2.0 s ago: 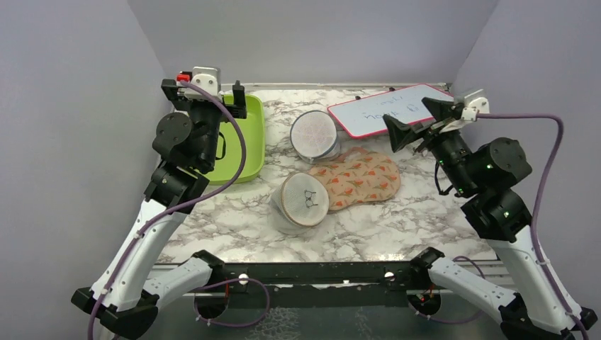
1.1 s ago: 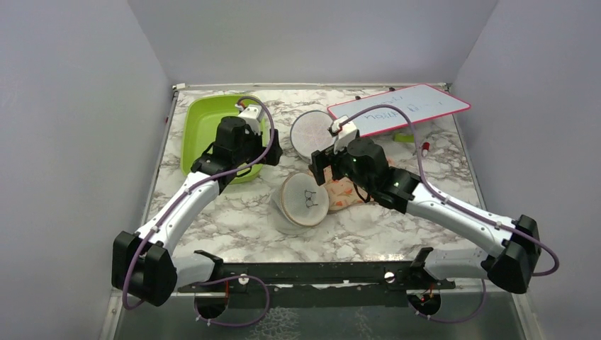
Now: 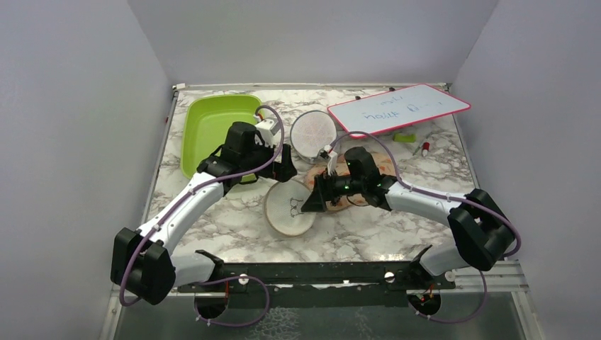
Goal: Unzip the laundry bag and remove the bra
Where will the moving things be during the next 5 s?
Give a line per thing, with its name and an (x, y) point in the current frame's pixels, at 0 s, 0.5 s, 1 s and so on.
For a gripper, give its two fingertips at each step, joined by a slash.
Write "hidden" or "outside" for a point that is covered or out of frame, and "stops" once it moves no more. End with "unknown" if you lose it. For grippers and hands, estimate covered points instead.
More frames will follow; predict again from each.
white mesh laundry bag with beige trim: (291, 208) (285, 210) (282, 215) (282, 216) (282, 216) (282, 216) (282, 216) (282, 215) (281, 213) stops
robot's left gripper: (274, 164)/(297, 172) (291, 158)/(311, 171) (289, 182)/(306, 192) (290, 184)/(304, 191) (290, 184)/(303, 192) (290, 184)/(303, 192) (290, 185)/(303, 193) (290, 185)/(303, 193) (283, 166)/(305, 180) (292, 197)/(311, 213) (298, 206)/(309, 217)
robot's right gripper: (302, 209)/(310, 202) (302, 215)/(307, 206) (302, 212)/(307, 202) (316, 223)/(318, 210) (313, 220)/(313, 217) (312, 224)/(312, 220) (310, 222)/(311, 214) (308, 219)/(309, 214) (306, 209)/(306, 209) stops

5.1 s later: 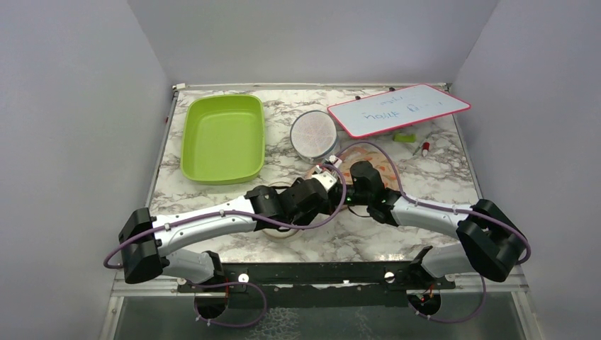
robot's left gripper: (297, 206)/(307, 215) (300, 206)/(303, 209) (302, 202)/(303, 204) (302, 209)/(303, 211) (304, 202)/(314, 212) (307, 198)/(312, 202) (308, 199)/(310, 201) (309, 198)/(310, 200) (305, 195)/(317, 206) (309, 192)/(316, 198) (309, 193)/(311, 195)
robot's right gripper: (306, 207)/(306, 207) (312, 204)/(312, 203) (316, 197)/(316, 196) (314, 192)/(315, 192) (313, 195)/(314, 194) (316, 197)/(316, 197) (318, 192)/(318, 191) (319, 179)/(319, 178) (317, 186)/(317, 186) stops

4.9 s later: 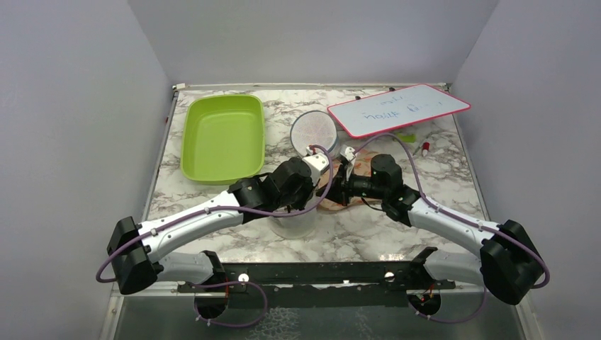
robot's left gripper: (310, 194)/(312, 195) (306, 198)/(307, 200) (302, 195)/(311, 207) (299, 183)/(320, 202) (298, 185)/(319, 199) (300, 191)/(311, 198) (304, 193)/(306, 195) (304, 190)/(305, 192) (297, 184)/(314, 201) (304, 179)/(324, 201) (306, 184)/(315, 193)
robot's right gripper: (317, 192)/(317, 191) (315, 189)/(315, 189) (314, 193)/(314, 192) (313, 194)/(313, 193) (311, 193)/(312, 192) (312, 189)/(312, 188) (312, 190)/(313, 189) (311, 181)/(311, 181) (311, 186)/(311, 185) stops

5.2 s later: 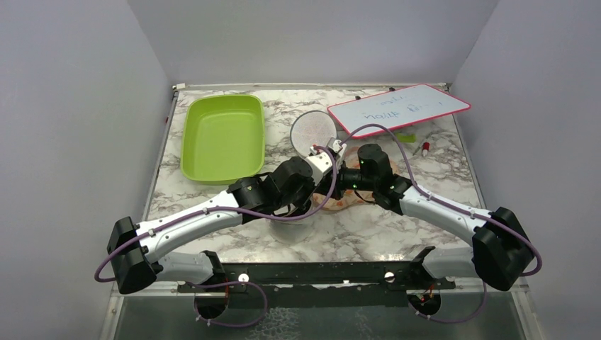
robot's left gripper: (308, 188)/(312, 191) (306, 188)/(308, 189) (307, 184)/(309, 186) (305, 188)/(308, 192) (297, 177)/(319, 195) (299, 178)/(323, 199) (306, 187)/(311, 192) (304, 189)/(306, 191) (303, 186)/(305, 188) (303, 181)/(304, 183) (300, 185)/(308, 193)
robot's right gripper: (311, 189)/(311, 188) (313, 188)/(313, 188) (308, 184)/(308, 184) (312, 184)/(312, 183) (312, 186)/(312, 186) (311, 187)/(311, 187) (312, 188)/(312, 187) (311, 184)/(311, 183) (310, 177)/(311, 176) (307, 177)/(307, 176) (311, 189)/(311, 188)

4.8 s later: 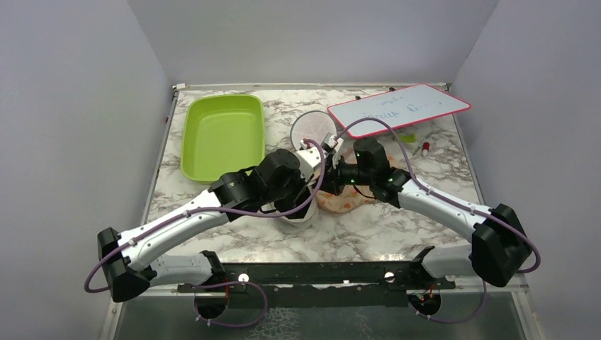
robot's left gripper: (301, 185)/(304, 188) (300, 186)/(308, 194) (300, 185)/(302, 187) (300, 184)/(302, 186) (298, 186)/(299, 188) (299, 186)/(300, 188) (300, 187)/(301, 189) (300, 184)/(302, 188) (281, 159)/(302, 182) (275, 171)/(302, 192) (270, 180)/(297, 194)
robot's right gripper: (311, 186)/(311, 185) (311, 190)/(311, 189) (312, 186)/(312, 186) (308, 182)/(309, 181) (303, 183)/(303, 182) (315, 191)/(321, 178) (301, 196)/(303, 175) (296, 189)/(296, 185) (296, 173)/(296, 173) (304, 167)/(305, 167) (299, 169)/(307, 169)

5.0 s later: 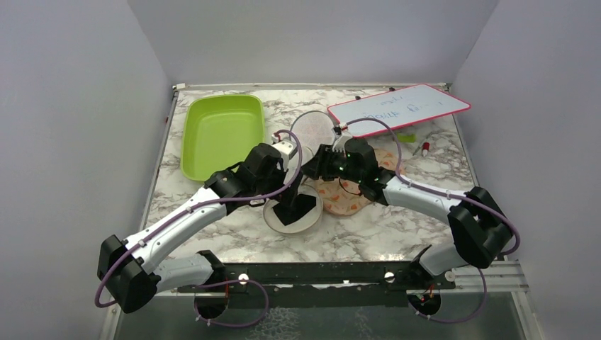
black bra: (294, 209) (294, 209) (294, 209) (294, 209) (294, 209) (294, 207) (297, 201) (307, 167) (320, 132) (300, 100) (278, 71)
robot's left gripper: (270, 180)/(297, 194) (281, 182)/(305, 197) (300, 196)/(315, 208) (298, 196)/(309, 206) (299, 200)/(305, 204) (299, 194)/(300, 196) (301, 174)/(303, 175) (308, 148)/(310, 150) (319, 97)/(321, 99) (286, 27)/(290, 28) outside
robot's right gripper: (299, 169)/(307, 169) (308, 188)/(320, 180) (315, 199)/(317, 197) stops

